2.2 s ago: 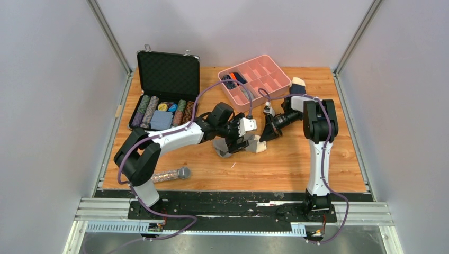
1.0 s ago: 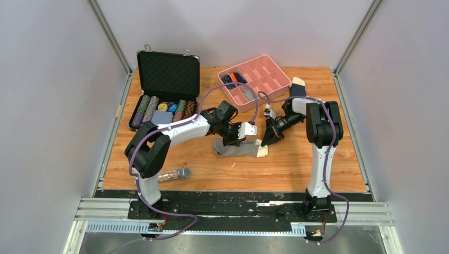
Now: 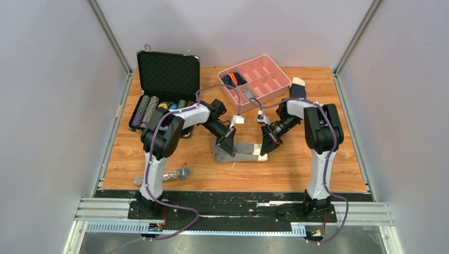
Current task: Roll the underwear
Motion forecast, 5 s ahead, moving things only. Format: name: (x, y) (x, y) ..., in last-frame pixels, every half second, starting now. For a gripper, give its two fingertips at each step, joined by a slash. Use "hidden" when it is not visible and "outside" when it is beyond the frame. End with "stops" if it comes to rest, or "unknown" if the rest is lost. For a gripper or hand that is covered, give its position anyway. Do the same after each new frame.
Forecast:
gray underwear with cream waistband: (239, 152) (237, 150) (236, 148) (235, 147) (235, 147) (235, 147) (235, 146) (236, 144) (235, 142) (238, 143) (243, 146)
robot's left gripper: (234, 155)/(234, 155) (232, 146)/(232, 146) (231, 144)/(231, 144) (231, 144)/(231, 144) (231, 143)/(231, 143) (231, 143)/(231, 143) (231, 142)/(231, 142) (231, 142)/(231, 142) (229, 137)/(231, 138) (217, 127)/(224, 130) (227, 146)/(235, 147)
robot's right gripper: (262, 154)/(262, 154) (260, 151)/(261, 151) (261, 148)/(261, 149) (257, 138)/(264, 144) (259, 139)/(262, 132) (249, 139)/(249, 138) (250, 139)/(250, 139) (250, 142)/(250, 141) (251, 142)/(251, 142) (251, 145)/(251, 145) (251, 156)/(251, 156)

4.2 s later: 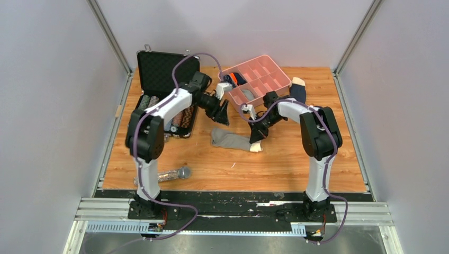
gray underwear with cream waistband: (235, 141) (240, 145) (245, 148) (244, 148) (244, 148) stops
robot's left gripper: (224, 120)/(229, 125) (216, 144)/(223, 145) (234, 136)/(242, 138) (215, 137)/(228, 143) (238, 162)/(243, 178) (233, 161)/(241, 175) (234, 167)/(229, 181) (246, 163)/(241, 172) (245, 167)/(245, 167) (244, 165)/(244, 165) (246, 164)/(246, 164)
robot's right gripper: (251, 142)/(251, 142) (252, 155)/(252, 155) (249, 158)/(250, 159) (246, 158)/(249, 159) (245, 158)/(248, 160) (245, 158)/(247, 160) (245, 158)/(247, 160) (244, 158)/(247, 160) (242, 156)/(247, 159) (253, 155)/(260, 134) (250, 182)/(249, 162)

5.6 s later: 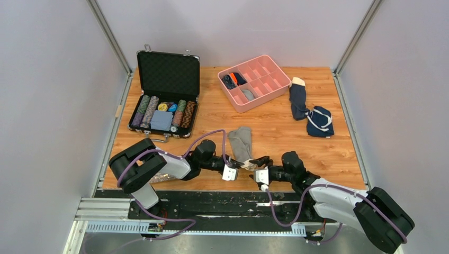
gray underwear with cream waistband: (241, 146) (241, 144) (242, 148) (242, 153) (241, 158) (241, 150) (242, 149) (244, 147) (246, 145) (253, 141) (259, 152)
robot's left gripper: (244, 166)/(244, 166) (243, 164)/(243, 164) (242, 164)/(242, 164) (237, 171)/(237, 171) (234, 172)/(235, 174) (221, 151)/(225, 158) (235, 155)/(233, 166) (241, 153)/(239, 160) (239, 155)/(239, 155) (241, 152)/(241, 152) (245, 160)/(245, 160)
robot's right gripper: (249, 175)/(248, 162) (246, 167)/(246, 161) (247, 166)/(247, 165) (245, 172)/(244, 171) (242, 174)/(242, 173) (243, 161)/(243, 161) (243, 158)/(244, 159) (244, 158)/(244, 158) (244, 156)/(244, 156) (256, 138)/(259, 140) (265, 170)/(267, 153)

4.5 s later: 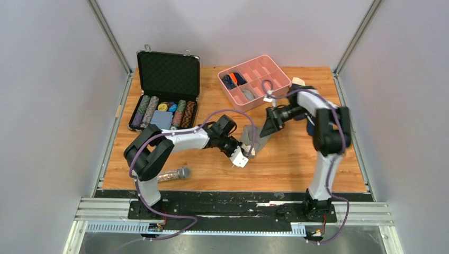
gray underwear with cream waistband: (254, 141) (259, 152) (258, 154) (257, 154) (255, 154) (253, 156) (250, 161) (242, 164) (238, 167) (239, 170) (242, 167)
robot's left gripper: (242, 152)/(242, 152) (245, 160)/(245, 160) (244, 165)/(244, 165) (244, 164)/(244, 164) (244, 163)/(244, 163) (250, 160)/(250, 160) (247, 162)/(247, 162) (235, 167)/(235, 167) (233, 171)/(233, 171) (233, 173)/(233, 173) (226, 157)/(228, 158)
robot's right gripper: (260, 136)/(264, 135) (264, 174)/(265, 157) (253, 174)/(252, 160) (249, 170)/(249, 161) (249, 170)/(249, 160) (255, 165)/(255, 163) (253, 165)/(253, 163) (241, 169)/(241, 167) (239, 174)/(239, 172) (240, 175)/(241, 173) (240, 171)/(240, 170)

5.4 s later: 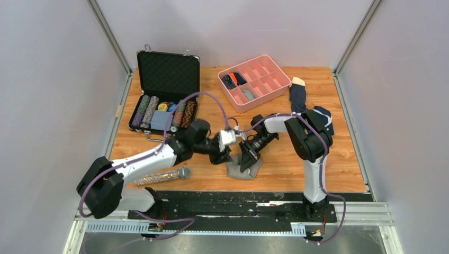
gray underwear with cream waistband: (244, 167) (248, 166) (248, 166) (250, 165) (256, 163) (258, 164) (255, 167) (252, 167) (251, 166) stops
robot's left gripper: (230, 151)/(232, 159) (239, 162)/(237, 172) (238, 167)/(236, 177) (241, 169)/(239, 175) (247, 169)/(247, 169) (249, 167)/(249, 167) (248, 170)/(248, 170) (250, 168)/(250, 168) (249, 167)/(249, 167) (232, 131)/(239, 138) (217, 119)/(229, 128)
robot's right gripper: (242, 171)/(242, 170) (244, 168)/(245, 169) (244, 168)/(245, 168) (244, 167)/(245, 167) (249, 148)/(255, 150) (288, 120)/(306, 103) (272, 181)/(273, 163) (256, 187)/(252, 171) (252, 173)/(251, 168) (249, 166)/(249, 164) (253, 164)/(253, 163)

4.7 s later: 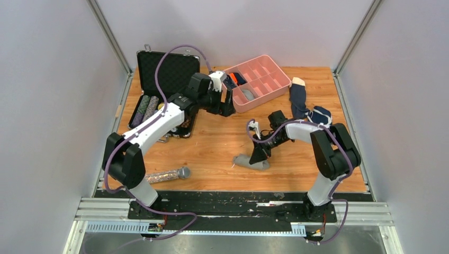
gray underwear with cream waistband: (251, 163) (253, 164) (255, 164) (258, 163) (262, 160) (261, 159) (260, 159) (260, 159) (259, 158) (260, 130) (258, 79)
robot's left gripper: (219, 107)/(234, 111) (235, 148)/(236, 165) (250, 154)/(247, 169) (251, 160)/(250, 164) (255, 160)/(255, 160) (255, 161)/(255, 161) (255, 162)/(255, 162) (255, 164)/(255, 164) (251, 160)/(250, 164) (216, 96)/(225, 101) (205, 100)/(213, 108)
robot's right gripper: (250, 162)/(250, 161) (252, 162)/(252, 162) (252, 162)/(253, 162) (254, 160)/(254, 160) (280, 128)/(288, 122) (268, 172)/(269, 155) (261, 173)/(260, 158) (258, 169)/(257, 159) (255, 167)/(255, 163) (258, 130)/(259, 127) (256, 82)/(258, 80)

